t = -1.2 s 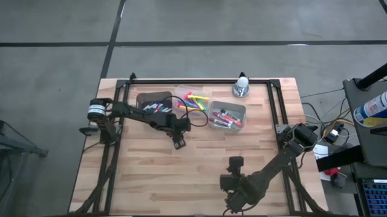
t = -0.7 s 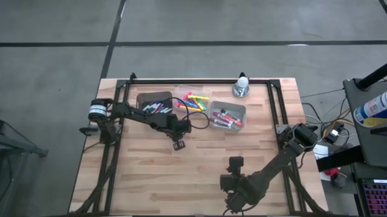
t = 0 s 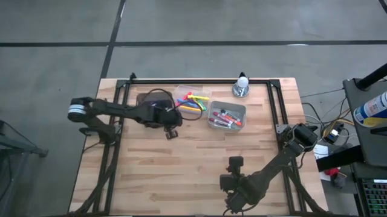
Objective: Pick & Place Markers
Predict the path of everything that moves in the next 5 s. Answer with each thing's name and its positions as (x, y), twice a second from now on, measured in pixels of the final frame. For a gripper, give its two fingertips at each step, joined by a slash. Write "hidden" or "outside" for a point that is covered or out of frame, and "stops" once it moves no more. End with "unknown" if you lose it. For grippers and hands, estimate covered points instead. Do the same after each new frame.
robot's left gripper: (175, 120)/(176, 121) (158, 103)/(159, 103) (160, 103)/(161, 104) (160, 102)/(163, 105) (168, 107)/(168, 107) (169, 129)/(169, 129) (164, 135)/(164, 135) (154, 141)/(154, 141) (149, 140)/(149, 140) (143, 138)/(143, 138) (143, 139)/(143, 139)
robot's right gripper: (227, 177)/(227, 170) (226, 176)/(227, 169) (226, 176)/(226, 169) (225, 174)/(225, 167) (218, 168)/(219, 161) (215, 154)/(215, 154) (209, 156)/(209, 156) (234, 147)/(234, 146) (242, 142)/(242, 142) (245, 141)/(245, 141) (250, 141)/(250, 141)

